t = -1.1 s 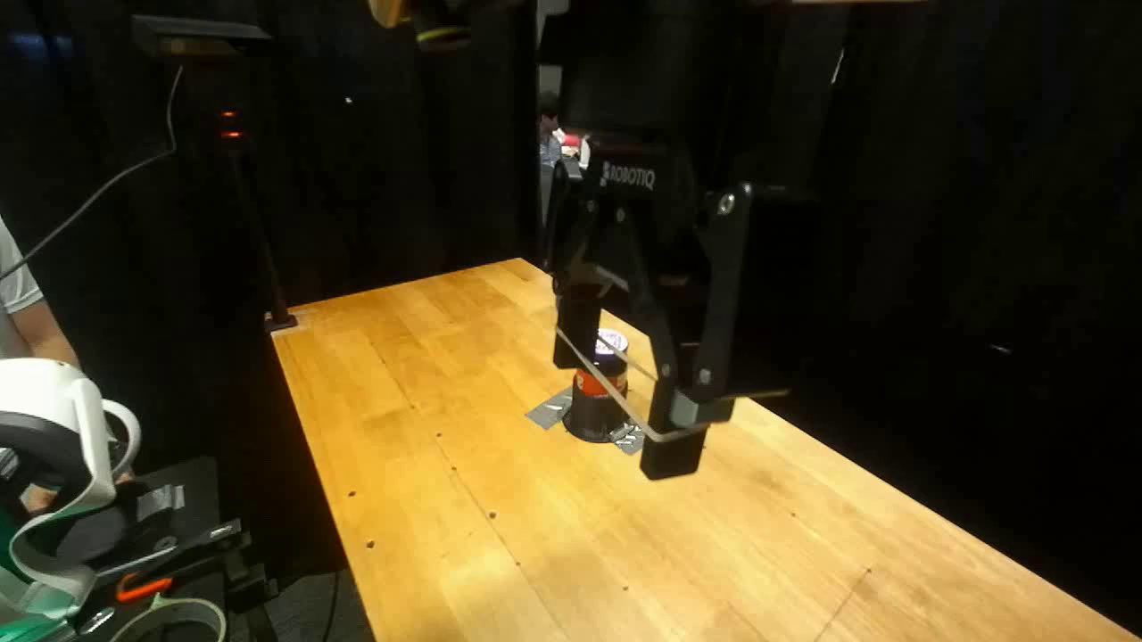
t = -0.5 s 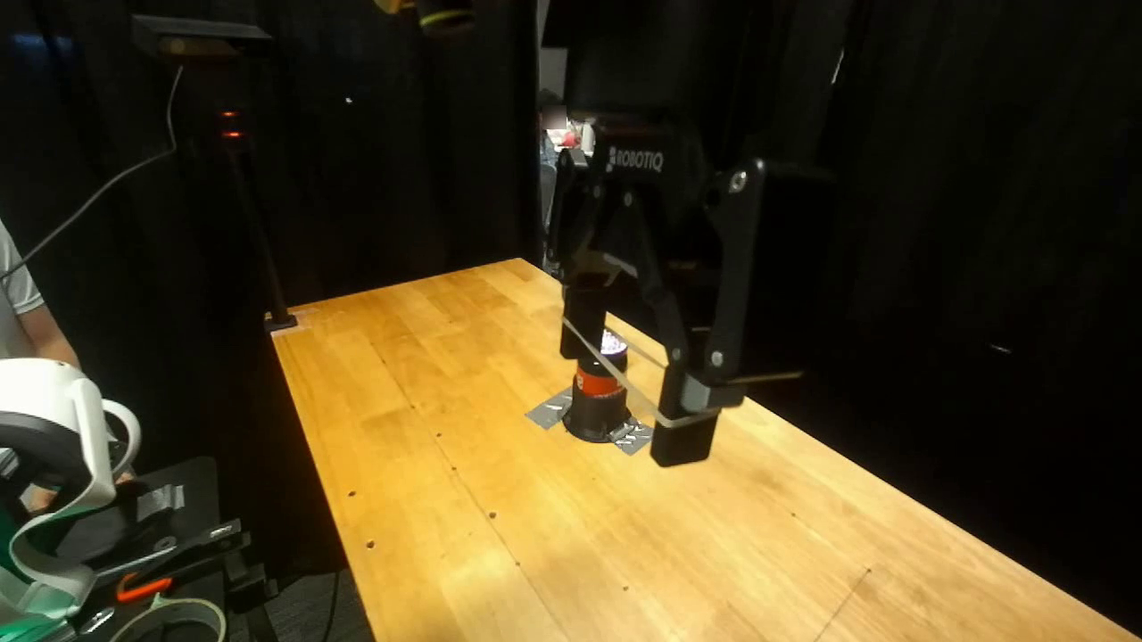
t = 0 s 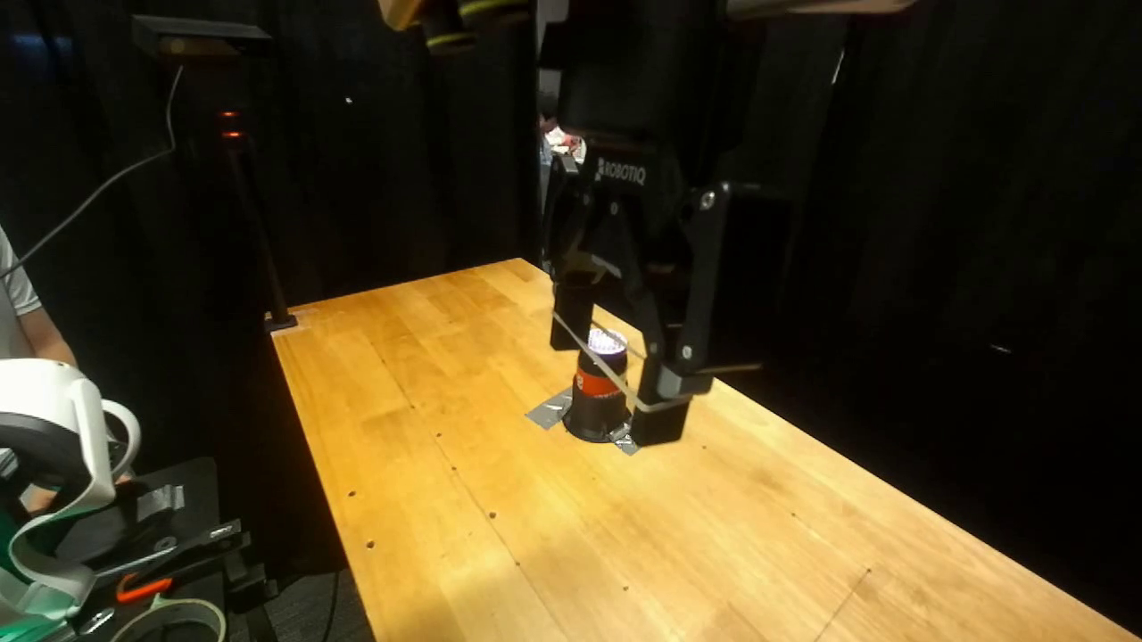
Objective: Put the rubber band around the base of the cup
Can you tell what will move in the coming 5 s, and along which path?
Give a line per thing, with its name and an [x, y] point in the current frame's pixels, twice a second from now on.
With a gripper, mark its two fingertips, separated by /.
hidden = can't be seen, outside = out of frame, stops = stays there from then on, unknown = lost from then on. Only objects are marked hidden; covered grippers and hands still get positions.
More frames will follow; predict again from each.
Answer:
tan rubber band: [616, 366] [608, 365] [601, 364] [599, 356] [611, 335] [619, 335] [618, 342] [612, 348] [606, 353] [599, 360] [595, 364]
gripper: [654, 448]/[571, 359] [588, 364]/[539, 321] [607, 370]/[570, 336] [610, 384]/[576, 353] [629, 352]/[593, 324] [641, 357]/[605, 330] [642, 361]/[606, 334] [639, 371]/[604, 344] [630, 375]/[594, 348] [615, 381]/[577, 353] [608, 393]/[568, 363]

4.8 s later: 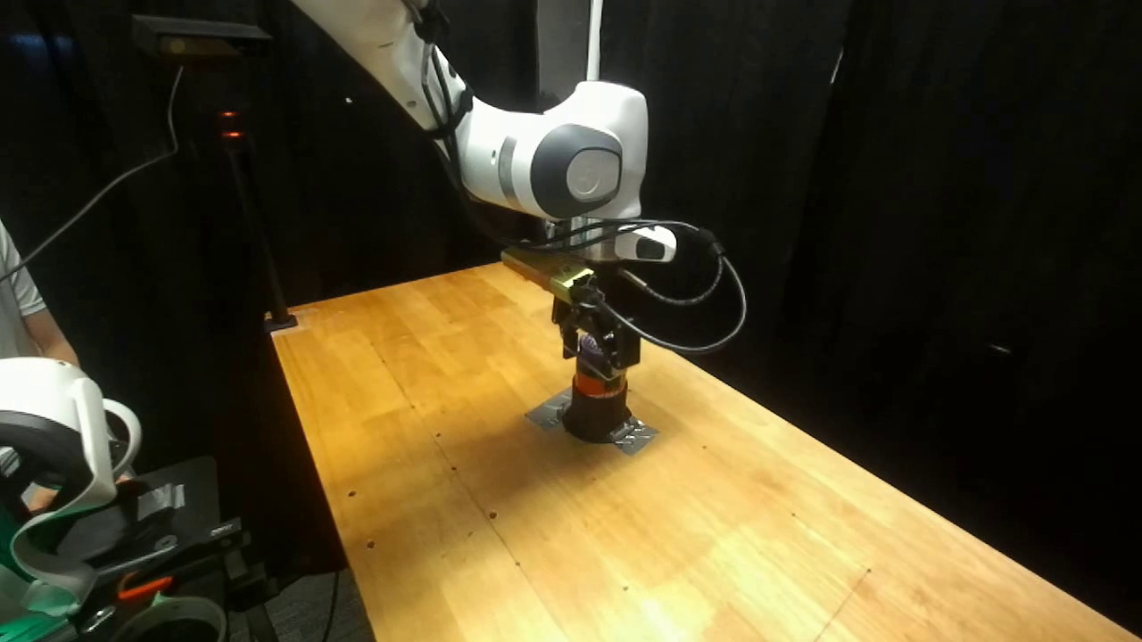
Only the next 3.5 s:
gripper: [611, 387]/[571, 358] [599, 398]/[568, 374] [583, 386]/[576, 380] [576, 385]/[573, 381] [565, 370]/[562, 367] [566, 377]/[562, 372] [563, 367]/[559, 362] [579, 346]/[575, 341]

